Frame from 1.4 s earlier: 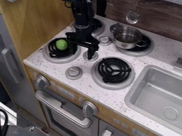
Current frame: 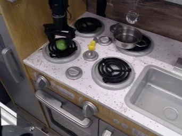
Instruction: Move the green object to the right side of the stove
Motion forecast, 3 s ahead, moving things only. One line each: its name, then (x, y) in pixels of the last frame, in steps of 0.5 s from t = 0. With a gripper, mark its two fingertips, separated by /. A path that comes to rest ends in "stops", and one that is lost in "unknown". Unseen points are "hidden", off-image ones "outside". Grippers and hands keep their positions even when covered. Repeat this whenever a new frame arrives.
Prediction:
green ball: (61, 45) (61, 45) (61, 45) (73, 54) (97, 74) (109, 71) (117, 69)
black robot gripper: (53, 46)/(69, 48) (53, 48)/(68, 49) (54, 50)/(66, 51) (66, 57)/(79, 60) (89, 75)/(104, 80) (101, 73)/(115, 79) (107, 72)/(122, 78)

